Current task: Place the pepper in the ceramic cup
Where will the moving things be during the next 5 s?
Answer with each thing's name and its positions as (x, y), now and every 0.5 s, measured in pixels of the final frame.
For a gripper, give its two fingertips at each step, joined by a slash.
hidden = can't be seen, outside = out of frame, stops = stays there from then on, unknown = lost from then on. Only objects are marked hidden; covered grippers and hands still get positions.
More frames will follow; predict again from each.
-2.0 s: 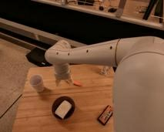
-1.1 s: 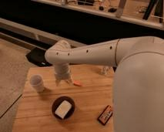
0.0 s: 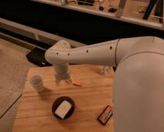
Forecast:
robot's right gripper: (58, 86)/(74, 84) (58, 86)/(74, 84) (63, 85)/(78, 81) (70, 83)/(82, 76) (75, 80)/(84, 72) (72, 81)/(80, 73) (69, 82)/(78, 75) (69, 84)/(77, 77) (68, 86)/(76, 79) (69, 87)/(76, 80) (72, 84)/(73, 83)

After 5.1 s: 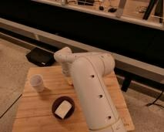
orange pepper: (73, 81) (71, 78) (66, 73) (54, 70) (48, 71) (43, 71) (38, 72) (33, 73) (34, 76) (35, 78) (36, 80)
robot's right gripper: (72, 83)/(73, 83) (69, 78)/(70, 78) (64, 73)/(65, 73) (54, 70)/(55, 69) (45, 68)/(46, 68) (42, 69)/(43, 69) (35, 71)/(36, 71) (32, 72)/(33, 72) (32, 74)/(33, 73) (33, 77)/(34, 76) (32, 79)/(36, 76)

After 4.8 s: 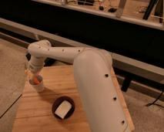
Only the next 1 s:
robot's right gripper: (33, 78)/(34, 77) (30, 81)/(38, 75) (28, 83)/(40, 72)

